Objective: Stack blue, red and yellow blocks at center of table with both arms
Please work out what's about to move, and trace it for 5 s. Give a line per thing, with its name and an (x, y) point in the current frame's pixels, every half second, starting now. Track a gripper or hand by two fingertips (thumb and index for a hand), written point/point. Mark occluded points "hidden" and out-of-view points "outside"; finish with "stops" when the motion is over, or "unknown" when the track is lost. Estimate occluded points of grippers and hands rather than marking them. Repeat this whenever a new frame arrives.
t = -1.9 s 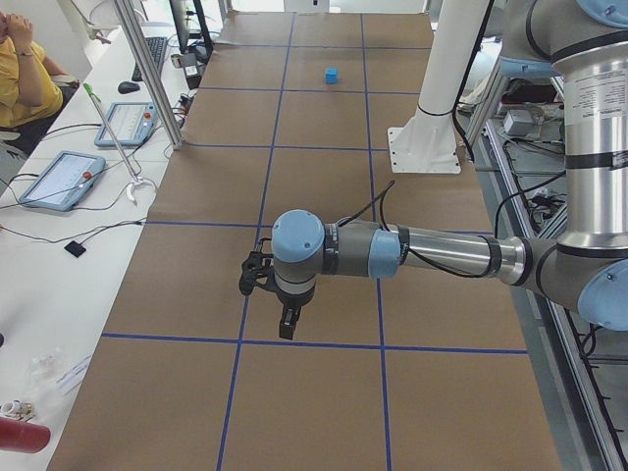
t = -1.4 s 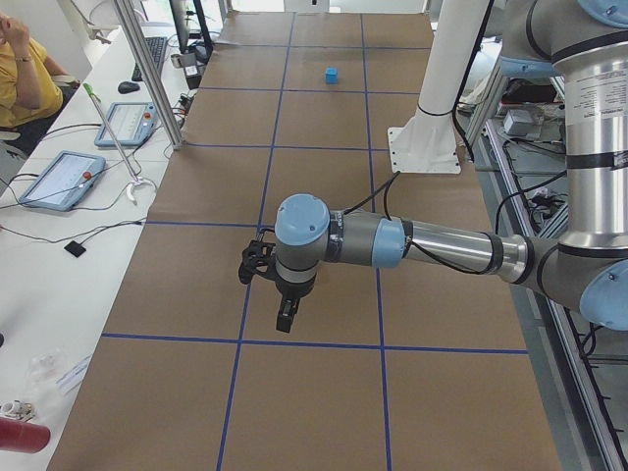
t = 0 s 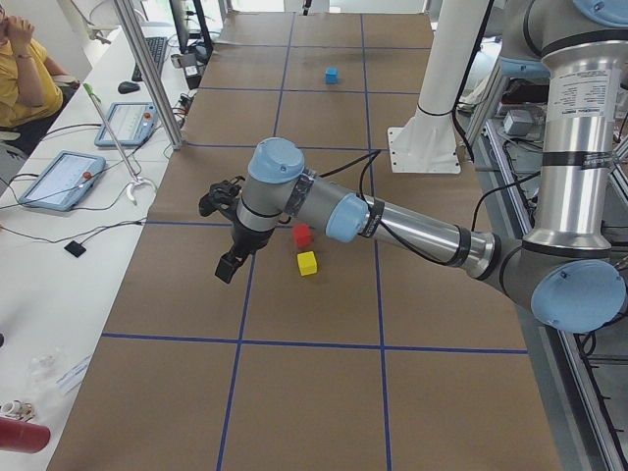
blue block: (332, 76) (332, 76) (332, 76) (332, 76) (332, 76) (324, 88) (316, 101) (308, 118) (301, 136) (302, 141) (302, 143)
hand on the left: (7, 24)/(10, 17) (49, 44)/(55, 38) (92, 64)/(100, 59) (111, 74)/(120, 71) (125, 82)/(135, 82) stops
robot's right gripper: (304, 20)/(303, 14) (312, 50)/(314, 43) (323, 72)/(325, 62) (327, 78)/(328, 68) (328, 84)/(329, 74) (329, 86)/(330, 80) (315, 108)/(314, 102) (297, 135)/(297, 128) (298, 146)/(299, 139) (301, 152)/(302, 144) (299, 152)/(301, 139)

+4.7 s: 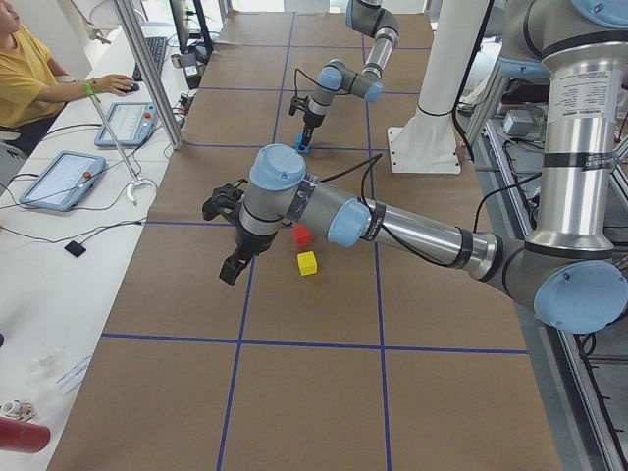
red block: (302, 235) (302, 235) (302, 235) (302, 235) (302, 235) (302, 235) (302, 234) (302, 234) (302, 209) (302, 179) (301, 160)
hand on the left: (124, 81)/(134, 82) (124, 81)/(134, 82) (119, 77)/(130, 76) (91, 64)/(100, 58) (25, 47)/(29, 40) (3, 41)/(4, 33) stops
robot's left gripper: (230, 281)/(254, 255) (230, 277)/(254, 251) (243, 250)/(262, 223) (271, 226)/(277, 199) (297, 229)/(297, 206) (302, 239)/(301, 218) (300, 243)/(299, 223) (301, 247)/(301, 228) (303, 229)/(304, 217) (297, 173)/(299, 163) (293, 139)/(295, 131)
robot's right gripper: (301, 152)/(302, 144) (286, 139)/(289, 127) (258, 83)/(261, 72) (259, 35)/(257, 26) (272, 11)/(267, 4) (278, 6)/(272, 0) (278, 6)/(272, 0) (278, 6)/(272, 0) (278, 6)/(272, 0) (281, 9)/(276, 2) (282, 9)/(279, 2)

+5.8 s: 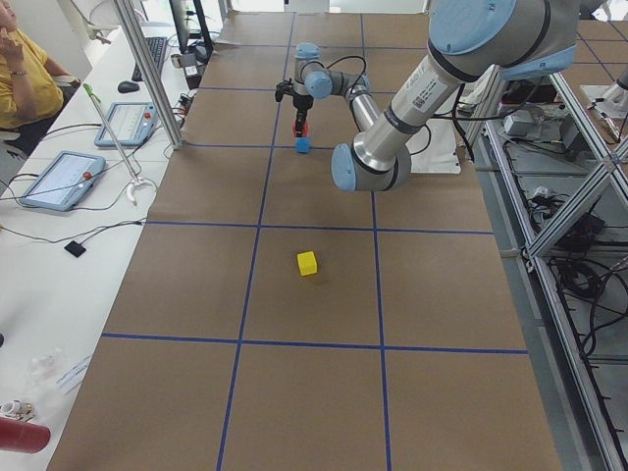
robot's left gripper: (300, 139)/(302, 131) (300, 140)/(303, 133) (300, 142)/(303, 134) (300, 142)/(303, 135) (300, 142)/(303, 135) (300, 142)/(304, 133) (298, 137)/(304, 124) (290, 148)/(300, 133) (289, 205)/(301, 187) (301, 238)/(299, 215) (308, 259)/(302, 238)

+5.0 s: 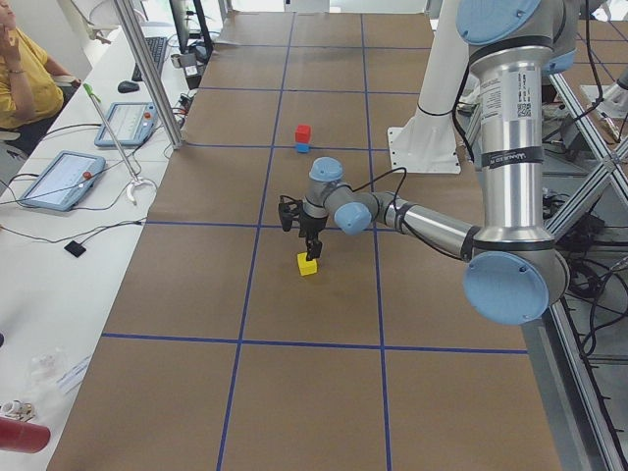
yellow block: (307, 263) (307, 263) (307, 261) (304, 228) (298, 170) (294, 118) (297, 114) (299, 116) (301, 118) stops
robot's left gripper: (308, 260)/(302, 239) (308, 271)/(304, 249) (307, 275)/(306, 257) (307, 252)/(307, 238) (292, 174)/(293, 164) (294, 126)/(296, 117) (297, 123)/(300, 114) (295, 126)/(299, 118) (299, 128)/(303, 120) stops

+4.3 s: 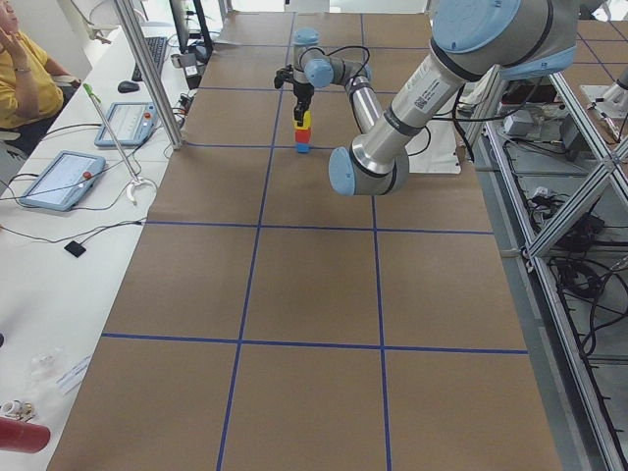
hand on the left: (1, 36)/(2, 28) (1, 37)/(2, 29) (1, 37)/(3, 30) (5, 45)/(9, 38) (13, 60)/(19, 52) (20, 87)/(26, 84) (28, 121)/(31, 124) (34, 147)/(34, 156) (35, 146)/(35, 155) (36, 144)/(36, 153) (37, 142)/(38, 151)
robot's left gripper: (301, 128)/(306, 120) (302, 129)/(306, 121) (301, 130)/(306, 122) (300, 131)/(305, 122) (297, 127)/(304, 113) (272, 126)/(283, 112) (230, 191)/(251, 172) (253, 302)/(270, 270) (304, 341)/(310, 304) (314, 345)/(317, 307) (303, 346)/(308, 310)
robot's right gripper: (286, 10)/(284, 2) (287, 10)/(284, 2) (287, 10)/(284, 2) (287, 10)/(284, 2) (287, 10)/(284, 2) (287, 8)/(285, 1) outside outside stops

